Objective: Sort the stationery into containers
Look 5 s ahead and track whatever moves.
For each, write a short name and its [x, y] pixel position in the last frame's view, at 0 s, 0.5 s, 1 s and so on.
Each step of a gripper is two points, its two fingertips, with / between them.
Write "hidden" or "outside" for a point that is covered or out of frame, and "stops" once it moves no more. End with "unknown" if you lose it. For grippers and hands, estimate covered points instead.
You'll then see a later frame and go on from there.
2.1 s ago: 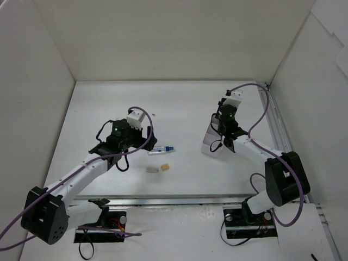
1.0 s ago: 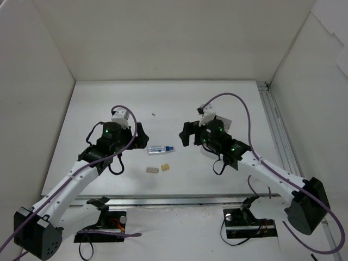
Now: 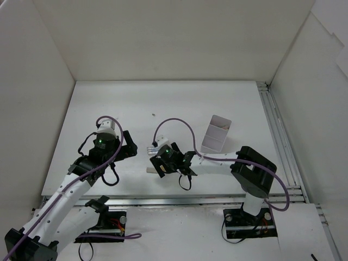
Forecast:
robot's left gripper: [118, 151]/[136, 146] [118, 151]/[136, 147] [128, 155]/[145, 153] [136, 156]/[153, 156] [138, 157]/[155, 158] [141, 166]/[158, 167] [147, 168]/[164, 171] [148, 170]/[162, 171] [151, 169]/[158, 170] [166, 147]/[173, 149] [201, 119]/[207, 123]
robot's right gripper: [160, 169]/[172, 160] [165, 165]/[168, 163] [205, 132]/[210, 133] [221, 130]/[225, 132] [216, 131]/[224, 134] [209, 128]/[228, 134] [215, 131]/[234, 138] [215, 131]/[234, 138] [215, 131]/[234, 138] [226, 133]/[245, 142] [245, 140]/[262, 152]

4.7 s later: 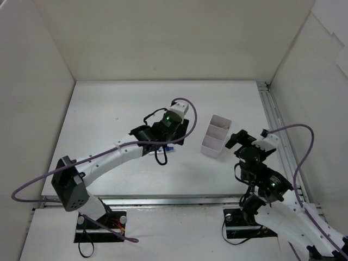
clear glue bottle with blue cap: [160, 150] [160, 150] [160, 150] [160, 150] [160, 150] [160, 150] hidden [160, 150] [160, 151] [162, 153] [190, 148]
robot's left gripper: [176, 133]/[183, 136] [207, 119]/[214, 123] [214, 123]/[221, 127] [212, 124]/[226, 134] [169, 125]/[187, 134] [119, 156]/[138, 154] [114, 159]/[133, 155] [114, 160]/[133, 156] [115, 159]/[134, 156] [117, 159]/[136, 155] [120, 157]/[139, 155]
robot's right gripper: [233, 135]/[251, 145] [248, 143]/[264, 155] [255, 149]/[271, 161] [256, 149]/[272, 161] [210, 143]/[230, 143] [160, 155]/[167, 139] [157, 160]/[162, 144] [159, 161]/[166, 146] [165, 158]/[167, 155] [166, 158]/[168, 155] [192, 151]/[194, 149]

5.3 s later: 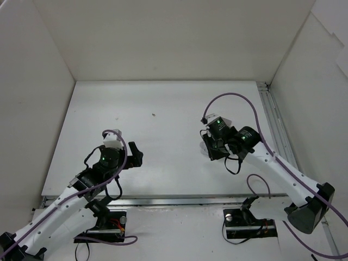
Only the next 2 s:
clear glue bottle with blue cap: [209, 150] hidden hidden hidden [213, 143]
robot's right gripper: [211, 156]/[213, 155] [223, 156]/[226, 155] [218, 153]/[221, 153] [215, 145]/[220, 144] [211, 135]/[231, 131]

